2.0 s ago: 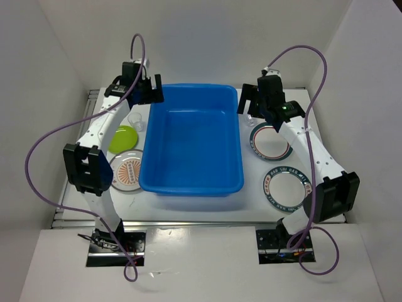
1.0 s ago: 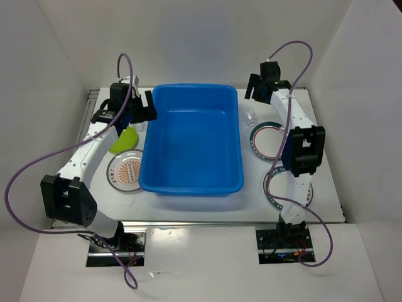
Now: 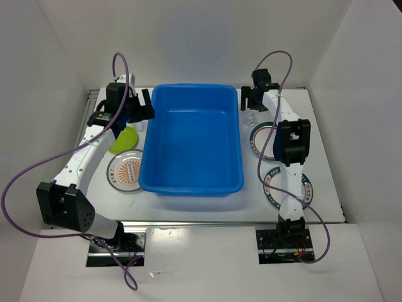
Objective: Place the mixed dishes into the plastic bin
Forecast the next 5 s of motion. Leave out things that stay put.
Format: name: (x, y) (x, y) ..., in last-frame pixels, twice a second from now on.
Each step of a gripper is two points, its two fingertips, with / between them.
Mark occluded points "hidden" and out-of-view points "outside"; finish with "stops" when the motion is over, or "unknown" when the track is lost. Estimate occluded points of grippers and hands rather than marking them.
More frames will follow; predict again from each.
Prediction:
clear plastic cup: (249, 118) (249, 118) (251, 111) (249, 78) (196, 109) (203, 119) (207, 117) (213, 117) (220, 117) stops
robot's right gripper: (243, 110)/(258, 111) (241, 119)/(253, 119) (245, 112)/(256, 112) (238, 77)/(252, 77) (187, 117)/(198, 115) (195, 121)/(207, 120) (198, 118)/(210, 117) (196, 118)/(213, 116) (221, 95)/(242, 96) (268, 121)/(283, 130) (284, 126)/(298, 135)

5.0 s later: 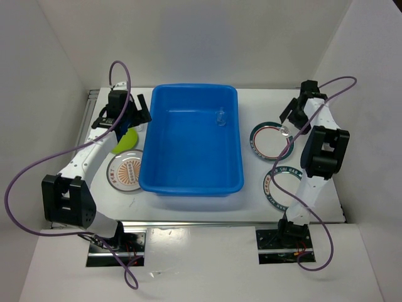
white plate with green and red rim: (271, 142) (271, 142) (268, 140) (267, 139) (266, 139) (266, 139) (262, 138) (258, 137) (261, 137) (264, 134) (267, 116)
robot's right gripper: (284, 124)/(299, 134) (288, 143)/(298, 149) (284, 151)/(288, 153) (282, 147)/(285, 150) (282, 137)/(287, 142) (282, 143)/(289, 149) (274, 149)/(279, 153) (275, 146)/(276, 147) (278, 145)/(279, 146) (283, 137)/(283, 137) (286, 121)/(286, 121)

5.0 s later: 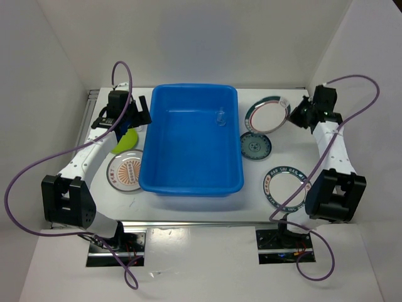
white plate with green and red rim: (268, 115) (225, 120) (193, 132) (192, 138) (190, 145) stops
robot's left gripper: (129, 121)/(149, 117) (129, 121)/(149, 117) (128, 121)/(148, 116) (128, 121)/(148, 116) (126, 121)/(147, 117) (127, 120)/(147, 116) (129, 124)/(149, 120) (128, 126)/(148, 122) (129, 126)/(149, 122) (160, 121)/(176, 121) (184, 122)/(191, 122)
robot's right gripper: (287, 117)/(287, 117) (256, 85)/(256, 85) (210, 129)/(210, 129) (209, 139)/(209, 139) (207, 135)/(219, 135) (267, 121)/(279, 127) (271, 158)/(284, 163) (266, 163)/(278, 168) (269, 179)/(269, 179) (260, 160)/(265, 164) (251, 149)/(255, 152)

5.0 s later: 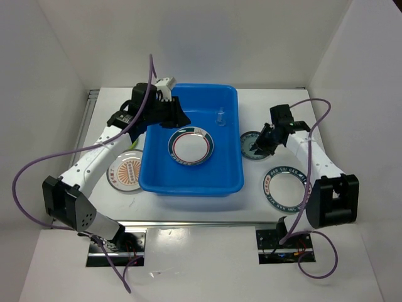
white plate with lettered green rim: (288, 189) (288, 189) (288, 189) (290, 188) (293, 187) (293, 188) (293, 188) (298, 187) (295, 160) (279, 123) (235, 115)
robot's left gripper: (185, 121)/(191, 122) (140, 132)/(155, 127) (140, 134)/(156, 128) (142, 137)/(158, 132) (142, 136)/(158, 131) (141, 141)/(158, 136) (140, 140)/(156, 134) (138, 140)/(155, 134) (139, 140)/(155, 135) (141, 143)/(157, 138) (130, 145)/(148, 137)
robot's right gripper: (252, 150)/(255, 152) (267, 151)/(279, 156) (287, 163)/(300, 168) (280, 167)/(292, 171) (274, 166)/(285, 170) (270, 174)/(278, 176) (272, 181)/(273, 181) (278, 178)/(278, 178) (274, 149)/(274, 149) (260, 119)/(260, 119) (214, 118)/(214, 118)

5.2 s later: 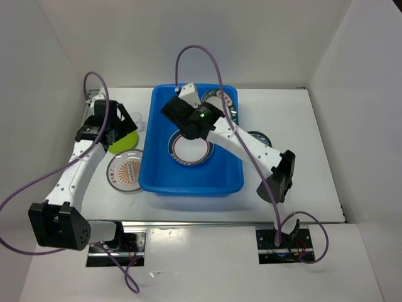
white plate with lettered green rim: (218, 112) (198, 136) (195, 141) (191, 144) (186, 148) (188, 151) stops
robot's left gripper: (113, 137)/(132, 126) (103, 136)/(122, 123) (107, 141)/(126, 129) (109, 140)/(128, 128) (109, 140)/(128, 128) (110, 139)/(129, 128) (110, 141)/(129, 130) (98, 159)/(114, 144) (110, 186)/(121, 167) (118, 194)/(125, 175) (116, 191)/(122, 172)
robot's right gripper: (204, 124)/(204, 124) (190, 147)/(190, 147) (186, 152)/(186, 152) (180, 155)/(180, 155) (177, 158)/(177, 158) (176, 167)/(182, 159) (167, 158)/(181, 146) (201, 139)/(219, 132) (210, 145)/(227, 139) (210, 148)/(227, 141) (214, 148)/(231, 141)

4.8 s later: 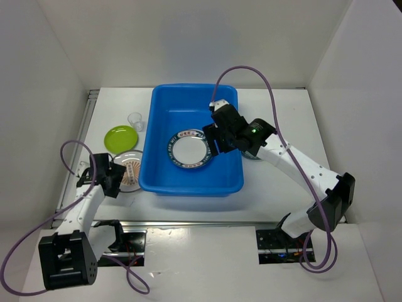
plate with orange sunburst pattern: (129, 171) (128, 174) (129, 174) (129, 174) (129, 171) (130, 165) (126, 162) (129, 135) (180, 116) (193, 134) (193, 141)
robot's left gripper: (118, 189)/(124, 171) (113, 186)/(119, 167) (113, 196)/(121, 177) (118, 200)/(124, 181) (120, 192)/(123, 181) (123, 185)/(123, 185) (118, 175)/(118, 175) (107, 144)/(107, 144) (162, 107)/(162, 107) (175, 135)/(175, 135) (172, 146)/(174, 145)
robot's right gripper: (213, 149)/(230, 142) (216, 148)/(233, 142) (220, 148)/(237, 143) (224, 148)/(242, 144) (226, 147)/(244, 142) (227, 147)/(245, 143) (226, 147)/(244, 143) (225, 147)/(243, 142) (226, 144)/(245, 139) (248, 125)/(268, 128) (244, 126)/(263, 128)

